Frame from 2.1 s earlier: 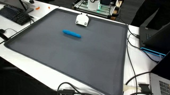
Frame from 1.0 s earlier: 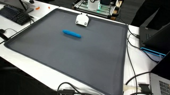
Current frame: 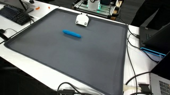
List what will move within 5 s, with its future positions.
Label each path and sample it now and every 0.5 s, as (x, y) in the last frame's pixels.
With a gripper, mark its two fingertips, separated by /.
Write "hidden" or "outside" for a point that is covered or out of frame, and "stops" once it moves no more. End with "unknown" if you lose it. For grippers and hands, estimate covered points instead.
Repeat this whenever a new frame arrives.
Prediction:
white dough scraper: (82, 20) (82, 20) (82, 20) (82, 20) (82, 20) (82, 20) (82, 20) (81, 20) (81, 21) (81, 17) (81, 14)
gripper: (86, 1)/(86, 5) (86, 4)/(85, 8) (86, 5)/(85, 9) (85, 9)/(84, 14) (84, 13)/(83, 18) (84, 16)/(82, 21) (83, 17)/(81, 22) (82, 19)/(80, 23) (81, 21)/(80, 22) (80, 21)/(80, 21) (79, 17)/(79, 17)

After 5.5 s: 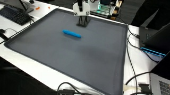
white dough scraper: (81, 9) (83, 9) (83, 11) (82, 12) (81, 18) (80, 23) (78, 27) (77, 31) (76, 34) stops
gripper: (81, 11)/(81, 11) (83, 10)/(83, 10) (82, 13)/(83, 13) (81, 13)/(82, 13) (82, 15)/(83, 16) (80, 24)/(80, 24) (77, 30)/(77, 30) (76, 33)/(77, 33) (76, 34)/(77, 35) stops

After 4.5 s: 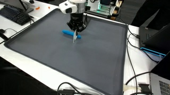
white dough scraper: (75, 35) (76, 35) (77, 34) (79, 33) (80, 32) (78, 27) (73, 25) (72, 26) (72, 29) (73, 31) (73, 32)
gripper: (76, 35)/(77, 35) (76, 35)/(77, 35) (78, 34)/(78, 34) (80, 34)/(80, 34) (81, 31)/(82, 31) (79, 27)/(79, 27) (73, 24)/(74, 24) (72, 26)/(72, 26) (73, 28)/(73, 28) (74, 30)/(74, 30) (74, 32)/(74, 32)

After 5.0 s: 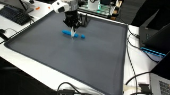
white dough scraper: (73, 32) (73, 33) (74, 34) (75, 33) (77, 32) (76, 31) (71, 27) (70, 28) (70, 30) (70, 32) (70, 32)
gripper: (74, 32)/(74, 32) (74, 32)/(75, 33) (75, 33)/(75, 33) (76, 32)/(77, 32) (78, 31)/(78, 31) (76, 30)/(77, 30) (71, 27)/(72, 27) (70, 27)/(70, 27) (70, 29)/(71, 29) (70, 31)/(71, 31) (71, 31)/(71, 31)

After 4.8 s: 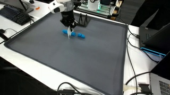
white dough scraper: (70, 32) (70, 32) (70, 32) (71, 32) (70, 29) (69, 27) (68, 25) (67, 27) (67, 28) (67, 30) (67, 30)
gripper: (71, 31)/(71, 31) (71, 31)/(72, 31) (72, 31)/(72, 31) (73, 31)/(73, 31) (73, 29)/(74, 29) (71, 26)/(71, 26) (68, 24)/(68, 24) (67, 26)/(68, 26) (67, 29)/(67, 29) (67, 29)/(68, 30) (67, 30)/(68, 30)

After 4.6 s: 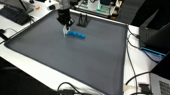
white dough scraper: (67, 30) (68, 30) (68, 29) (69, 28) (71, 23) (74, 18) (79, 13) (82, 13) (82, 15) (83, 17) (83, 19)
gripper: (67, 30)/(68, 30) (68, 30)/(68, 30) (69, 30)/(69, 30) (70, 28)/(70, 28) (69, 24)/(70, 24) (74, 18)/(74, 18) (79, 14)/(79, 14) (81, 15)/(82, 15) (83, 17)/(83, 17) (83, 18)/(83, 18) (82, 20)/(82, 20)

